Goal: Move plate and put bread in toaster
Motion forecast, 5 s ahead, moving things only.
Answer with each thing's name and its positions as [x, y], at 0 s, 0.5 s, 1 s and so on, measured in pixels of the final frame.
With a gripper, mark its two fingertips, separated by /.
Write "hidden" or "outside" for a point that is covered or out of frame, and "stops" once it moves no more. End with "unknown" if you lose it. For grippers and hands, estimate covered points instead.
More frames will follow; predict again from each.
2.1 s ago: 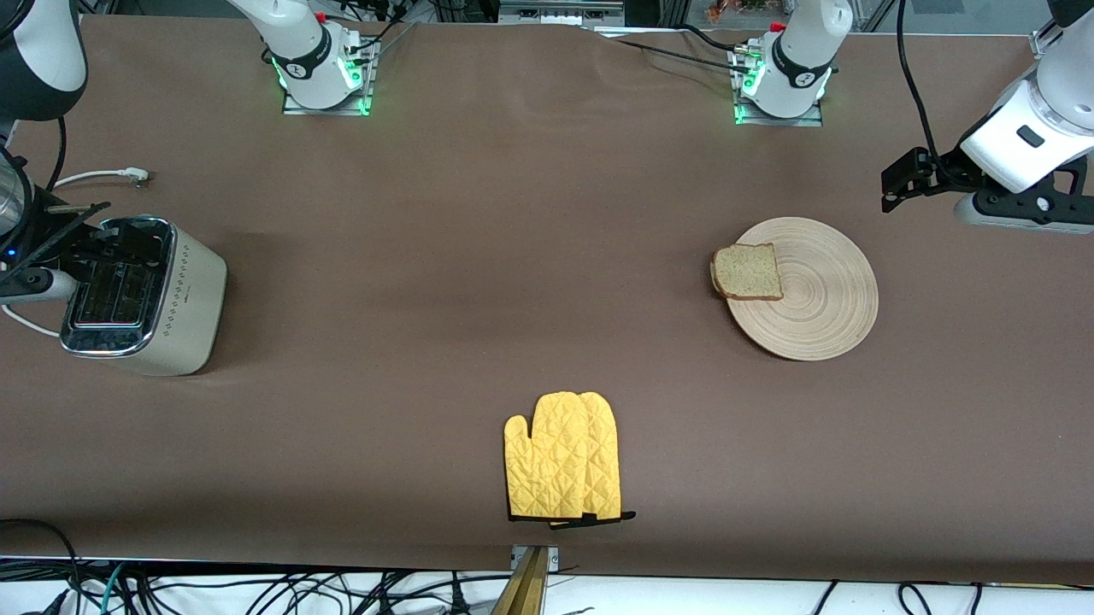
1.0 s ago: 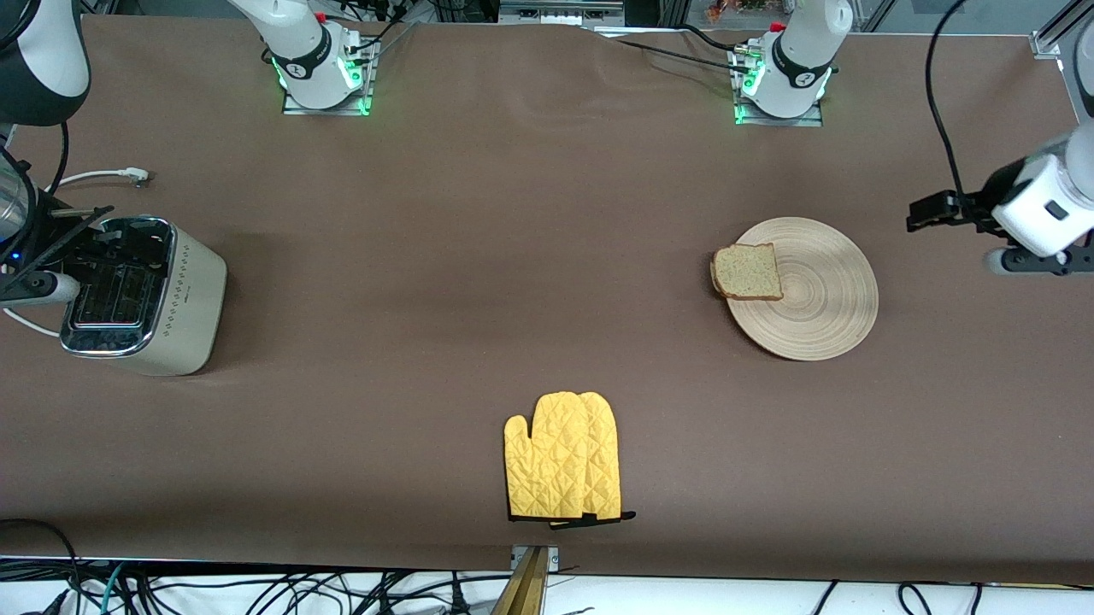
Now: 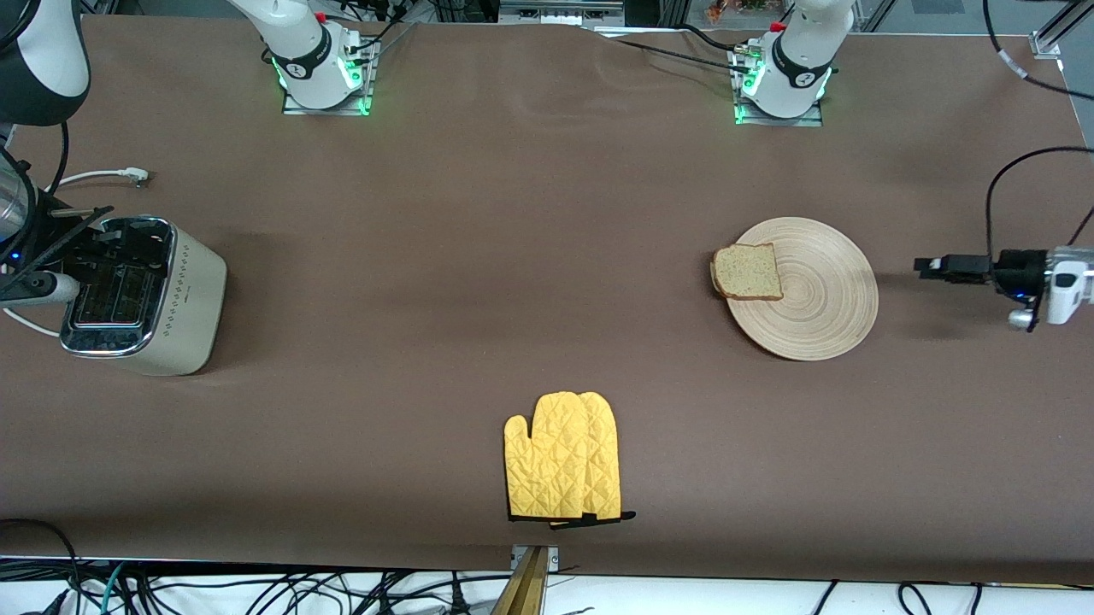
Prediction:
round wooden plate: [802, 289] [802, 289] [801, 288] [789, 287] [742, 295] [640, 310] [581, 311] [563, 306] stops
slice of bread: [747, 272] [747, 272] [747, 272] [736, 271] [689, 275] [587, 290] [530, 294] [515, 289] stops
robot's left gripper: [915, 264]/[921, 272] [876, 286]/[879, 299] [859, 294]/[859, 297] [856, 291]/[856, 292] [805, 301]/[805, 302] [701, 326]/[702, 328] [625, 310]/[627, 311] [630, 310]/[639, 320] [706, 320]/[726, 343] [796, 293]/[837, 320] [869, 240]/[937, 257]
robot's right gripper: [95, 277]/[161, 272] [95, 277]/[161, 272] [95, 277]/[161, 272] [95, 277]/[161, 272] [94, 278]/[160, 272] [94, 278]/[160, 272] [94, 281]/[158, 277] [143, 290]/[199, 285] [278, 299]/[318, 291] [391, 303]/[422, 300] [445, 306]/[474, 305]

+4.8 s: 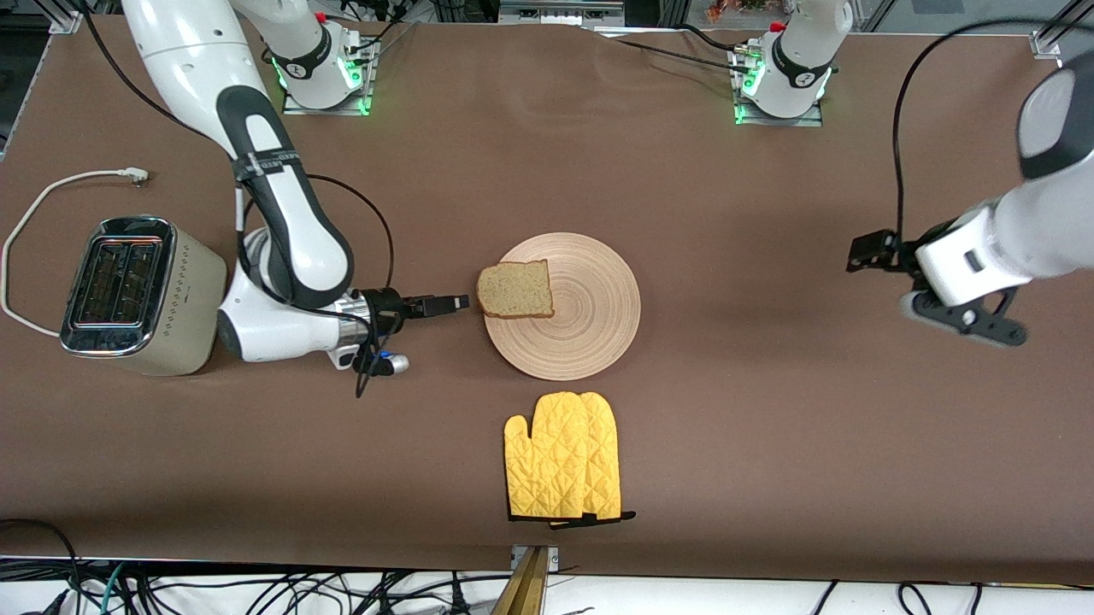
slice of bread: [515, 289] [515, 289] [515, 289] [515, 289] [515, 289] [515, 290] [503, 294] [395, 283] [235, 251] [113, 232] [81, 247]
robot's left gripper: [851, 265]/[911, 285] [880, 233]/[953, 247] [907, 241]/[978, 251] [902, 238]/[974, 249] [896, 237]/[968, 249] [896, 236]/[968, 249] [896, 236]/[968, 249] [891, 235]/[963, 248] stops
robot's right gripper: [435, 302]/[464, 301] [458, 306]/[487, 307] [472, 307]/[498, 308] [476, 305]/[494, 305] [471, 295]/[490, 295] [480, 294]/[485, 294] [480, 295]/[482, 295] [377, 288]/[379, 287] [205, 256]/[208, 256] [58, 213]/[62, 213] [35, 245]/[39, 246]

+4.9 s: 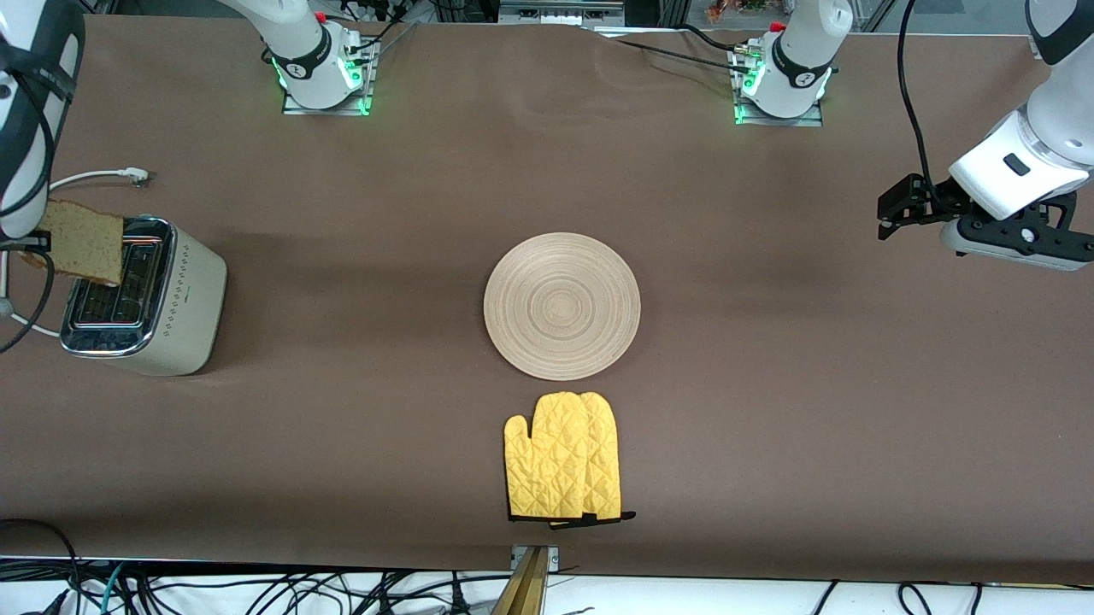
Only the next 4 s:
slice of bread: [77, 243] [92, 260] [107, 277] [117, 281] [126, 283] stops
robot's right gripper: [32, 234]/[37, 235] [61, 265]/[65, 265] [70, 271]/[74, 271] [89, 287]/[93, 287] [91, 299]/[127, 301] [100, 306]/[162, 303] [146, 311]/[209, 302] [133, 304]/[203, 304] [95, 254]/[162, 259]

